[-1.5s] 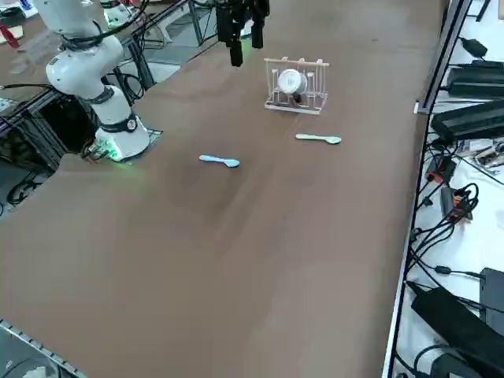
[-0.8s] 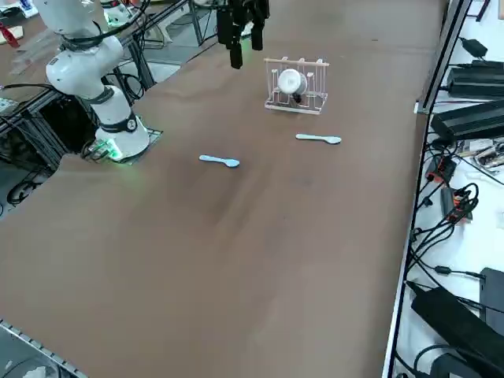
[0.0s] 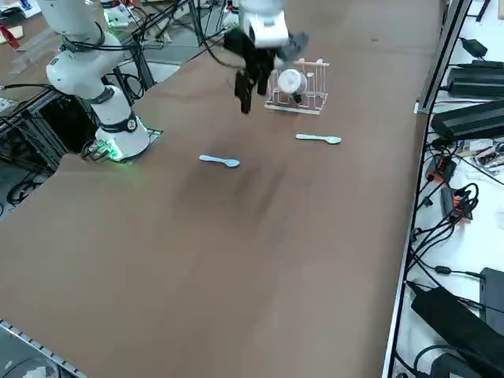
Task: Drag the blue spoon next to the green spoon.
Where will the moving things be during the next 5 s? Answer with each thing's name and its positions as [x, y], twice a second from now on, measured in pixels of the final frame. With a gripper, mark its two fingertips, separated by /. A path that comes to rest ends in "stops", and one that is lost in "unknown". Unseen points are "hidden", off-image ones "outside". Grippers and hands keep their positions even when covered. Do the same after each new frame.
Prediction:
blue spoon: [220, 161] [220, 161] [220, 161] [220, 161] [220, 161] [220, 161] [221, 160] [221, 159] [222, 159] [223, 159] [239, 154]
gripper: [245, 112]/[262, 94] [250, 153]/[262, 136] [233, 160]/[244, 144] [219, 163]/[231, 147] [216, 165]/[227, 149] [214, 167]/[226, 152] [215, 167]/[225, 154] [219, 165]/[223, 158] [219, 164]/[223, 159] [221, 162]/[223, 159] [233, 159]/[235, 156]

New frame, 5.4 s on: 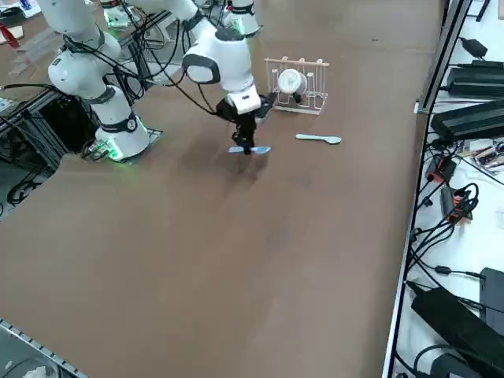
blue spoon: [250, 150] [273, 148] [296, 146] [319, 145] [317, 148] [316, 151] stops
gripper: [249, 152]/[251, 149] [278, 134]/[280, 131] [304, 136]/[305, 133] [317, 148]/[318, 145] [317, 152]/[318, 149] [314, 154]/[316, 151] [316, 157]/[319, 150] [326, 151]/[333, 134] [338, 112]/[349, 92] [276, 76]/[295, 57] [234, 66]/[256, 48]

